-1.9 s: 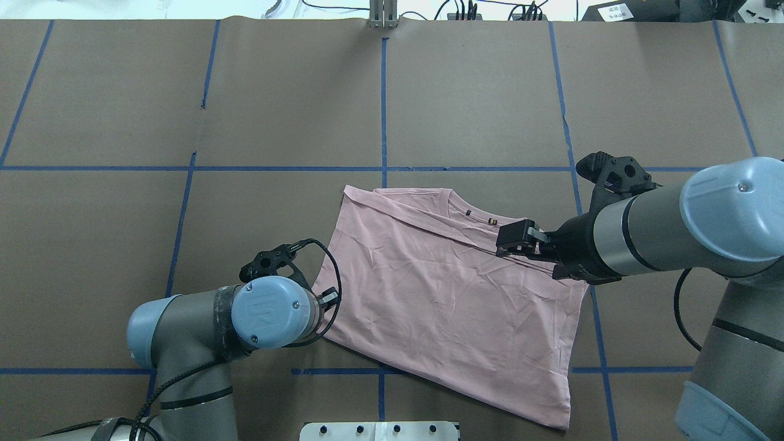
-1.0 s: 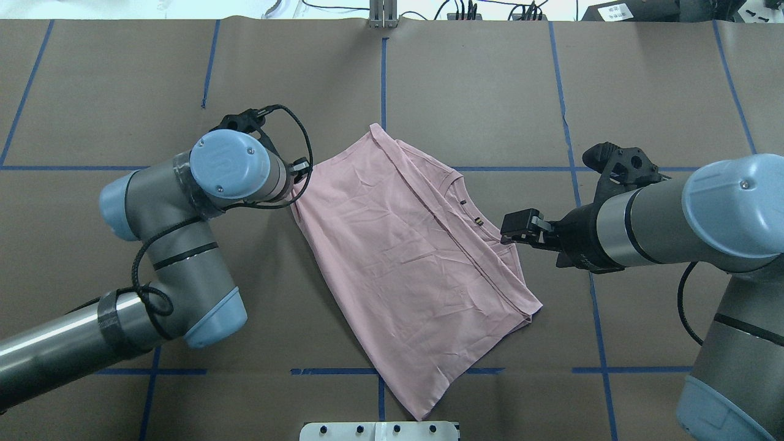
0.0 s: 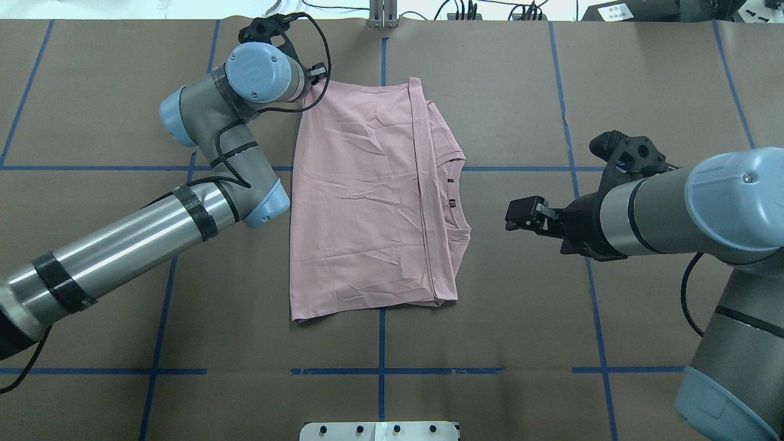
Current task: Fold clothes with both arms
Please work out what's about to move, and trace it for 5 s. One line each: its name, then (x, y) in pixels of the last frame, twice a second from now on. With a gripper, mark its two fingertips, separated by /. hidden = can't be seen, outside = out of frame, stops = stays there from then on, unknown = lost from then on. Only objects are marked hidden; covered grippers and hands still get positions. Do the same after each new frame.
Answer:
robot's left gripper: (305, 85)/(306, 84) (287, 91)/(320, 79) (262, 169)/(304, 147) (275, 290)/(313, 259) (283, 332)/(318, 301) (283, 335)/(317, 304) (285, 332)/(316, 305) (302, 317)/(304, 315) (306, 312)/(307, 311) stops
robot's right gripper: (510, 225)/(560, 246) (511, 219)/(561, 241) (498, 209)/(547, 231) (497, 209)/(546, 231) (495, 209)/(544, 230) (495, 205)/(544, 227) (495, 204)/(544, 226) (495, 203)/(544, 226) (493, 208)/(542, 230) (458, 224)/(501, 250) (435, 252)/(476, 277)

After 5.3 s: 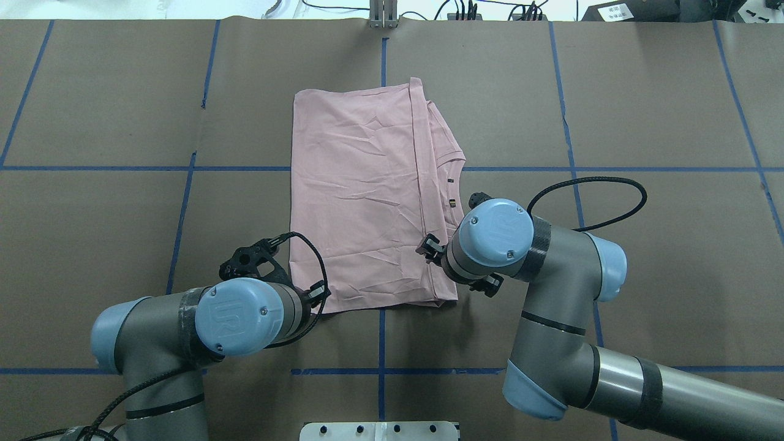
pink shirt: (374, 201) (374, 201) (375, 201) (376, 202) (376, 202) (377, 208) (377, 235) (377, 220) (378, 209) (380, 200) (380, 172)
robot's left gripper: (305, 306)/(306, 306) (305, 304)/(306, 304) (304, 303)/(305, 302) (303, 301)/(304, 301) (303, 298)/(303, 298) (300, 304)/(301, 304) (297, 344)/(298, 343) (293, 306)/(294, 305) (293, 248)/(294, 247) (291, 223)/(292, 223) (282, 126)/(286, 124)
robot's right gripper: (432, 260)/(471, 284) (431, 270)/(471, 293) (434, 275)/(465, 293) (443, 282)/(449, 286) (441, 279)/(443, 280) (441, 280)/(443, 282) (442, 304)/(444, 305) (442, 279)/(445, 280) (443, 229)/(445, 231) (439, 206)/(441, 207) (427, 120)/(430, 121)

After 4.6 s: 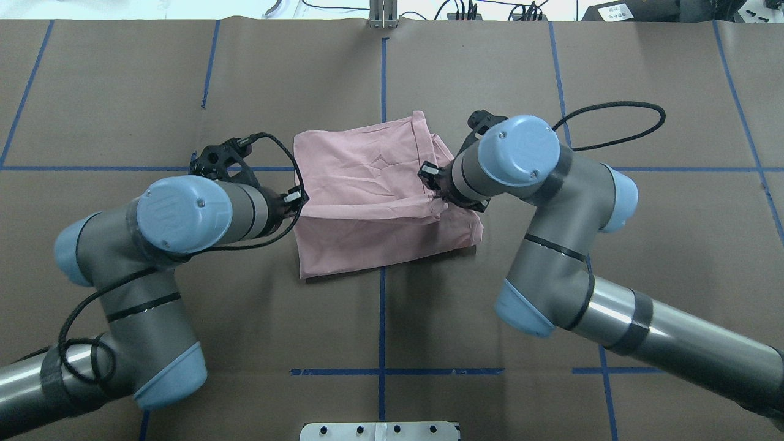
pink shirt: (381, 197) (380, 171) stops
robot's left gripper: (291, 210)/(292, 209) (274, 113)/(281, 109) (243, 98)/(281, 80) (192, 78)/(235, 66) (50, 48)/(102, 51) outside outside outside outside outside outside
robot's right gripper: (437, 194)/(439, 195) (429, 107)/(433, 109) (430, 62)/(463, 82) (510, 24)/(552, 38) (685, 31)/(734, 29) outside outside outside outside outside outside

